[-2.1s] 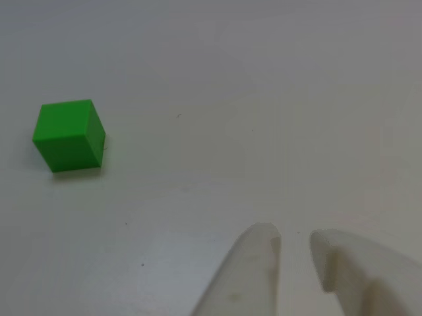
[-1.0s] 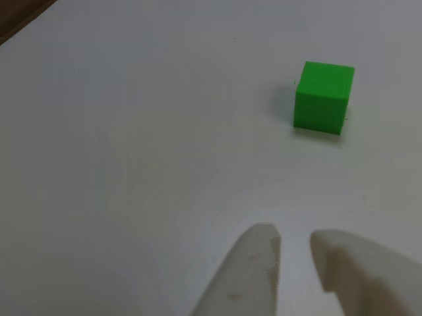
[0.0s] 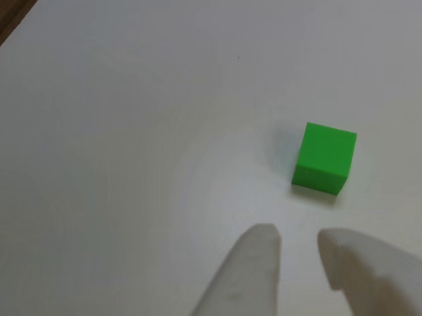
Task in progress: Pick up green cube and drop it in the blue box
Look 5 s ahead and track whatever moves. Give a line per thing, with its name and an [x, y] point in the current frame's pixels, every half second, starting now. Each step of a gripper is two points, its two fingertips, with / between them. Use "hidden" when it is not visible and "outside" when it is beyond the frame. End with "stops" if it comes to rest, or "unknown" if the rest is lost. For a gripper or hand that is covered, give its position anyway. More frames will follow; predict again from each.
green cube: [324, 158] [323, 192] [323, 214] [325, 185] [325, 221] [346, 232] [346, 234] [357, 231] [366, 234] [361, 276] [373, 288]
white robot gripper: [270, 226]/[324, 232] [270, 226]/[394, 227] [270, 226]/[421, 232] [270, 226]/[421, 237] stops

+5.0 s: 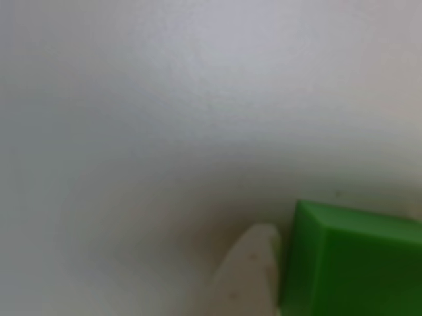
green cube: [373, 288] [373, 288] [360, 291] stops
white robot gripper: [270, 226]/[421, 237] [270, 226]/[421, 232] [268, 226]/[410, 226] stops

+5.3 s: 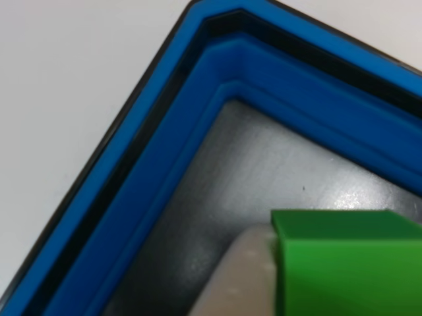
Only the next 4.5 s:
green cube: [360, 291] [320, 274] [280, 258] [240, 241] [239, 164] [239, 88] hidden hidden hidden hidden
white robot gripper: [268, 226]/[410, 226] [268, 226]/[414, 228] [269, 226]/[418, 230] [270, 226]/[421, 232] [270, 226]/[376, 233] [270, 226]/[329, 234] [270, 226]/[311, 234] stops

